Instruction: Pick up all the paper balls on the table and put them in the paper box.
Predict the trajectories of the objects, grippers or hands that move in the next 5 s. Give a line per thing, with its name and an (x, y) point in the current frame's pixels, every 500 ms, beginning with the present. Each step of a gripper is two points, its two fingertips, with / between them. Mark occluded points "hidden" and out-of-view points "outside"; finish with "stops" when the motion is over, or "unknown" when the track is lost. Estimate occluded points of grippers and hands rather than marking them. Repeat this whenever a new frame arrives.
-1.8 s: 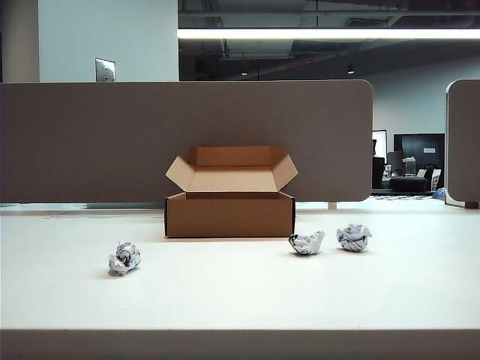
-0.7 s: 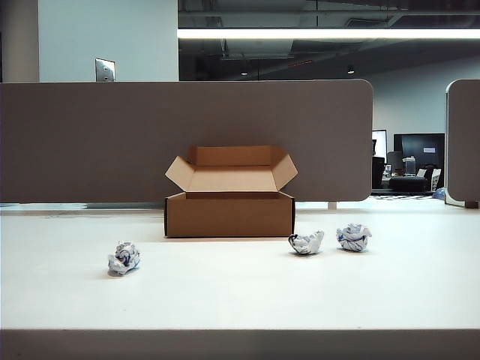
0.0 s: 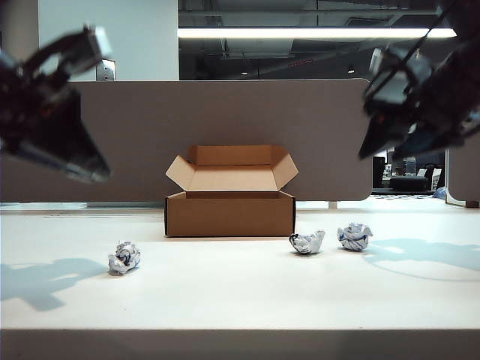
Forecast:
crumpled paper ball: (125, 258) (125, 258) (125, 258) (132, 258) (132, 258) (132, 258) (131, 258) (127, 259) (138, 217) (166, 126) hidden
crumpled paper ball: (353, 238) (353, 238) (353, 238) (353, 238) (353, 238) (354, 238) (354, 238) (353, 238) (341, 211) (316, 153) (272, 170)
robot's left gripper: (97, 177)/(109, 175) (98, 223)/(114, 222) (115, 236)/(133, 234) (113, 261)/(132, 260) (112, 265)/(131, 265) (130, 255)/(147, 252) (133, 264)/(152, 264) (132, 264)/(148, 265) (135, 260)/(141, 260) (176, 129)/(182, 128) (196, 112)/(211, 110)
robot's right gripper: (361, 156)/(392, 158) (350, 194)/(387, 194) (342, 203)/(379, 206) (322, 219)/(356, 223) (328, 227)/(360, 231) (330, 234)/(363, 238) (332, 236)/(363, 240) (333, 242)/(354, 245) (337, 238)/(347, 239) (306, 157)/(315, 159) (242, 123)/(253, 128)

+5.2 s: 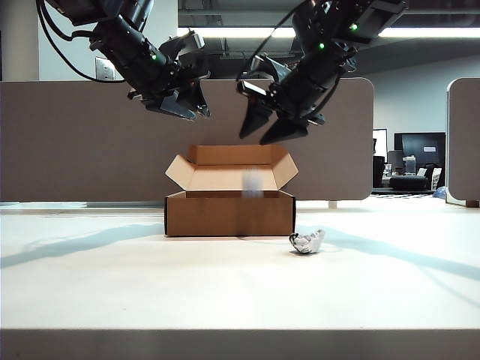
crumpled paper ball: (307, 243) (307, 243) (307, 243) (307, 243) (306, 243) (300, 242) (299, 242) (288, 213) (260, 151) hidden hidden
robot's left gripper: (197, 117)/(211, 114) (189, 117)/(203, 113) (157, 106)/(172, 101) (119, 78)/(135, 71) (107, 67)/(123, 59) (104, 69)/(120, 62) (103, 70)/(120, 63) (104, 70)/(120, 63) (104, 69)/(120, 62) (104, 66)/(120, 60) (102, 10)/(104, 8)
robot's right gripper: (241, 135)/(260, 141) (254, 149)/(277, 156) (284, 195)/(312, 199) (291, 212)/(330, 214) (284, 246)/(325, 248) (285, 245)/(311, 246) (293, 243)/(308, 243) (284, 213)/(295, 213) (258, 147)/(268, 148) (231, 145)/(263, 147) (259, 29)/(293, 39)

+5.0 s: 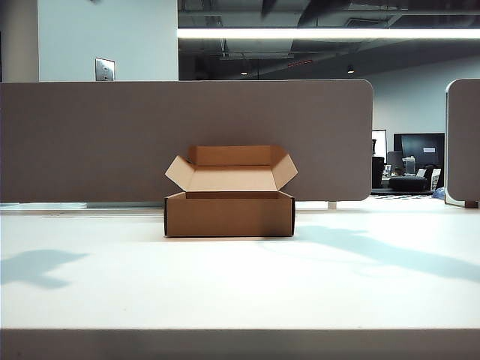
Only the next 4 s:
robot's left gripper: (98, 3)/(101, 1) outside outside outside outside outside outside outside outside
robot's right gripper: (261, 19)/(296, 30) outside outside outside outside outside outside outside outside

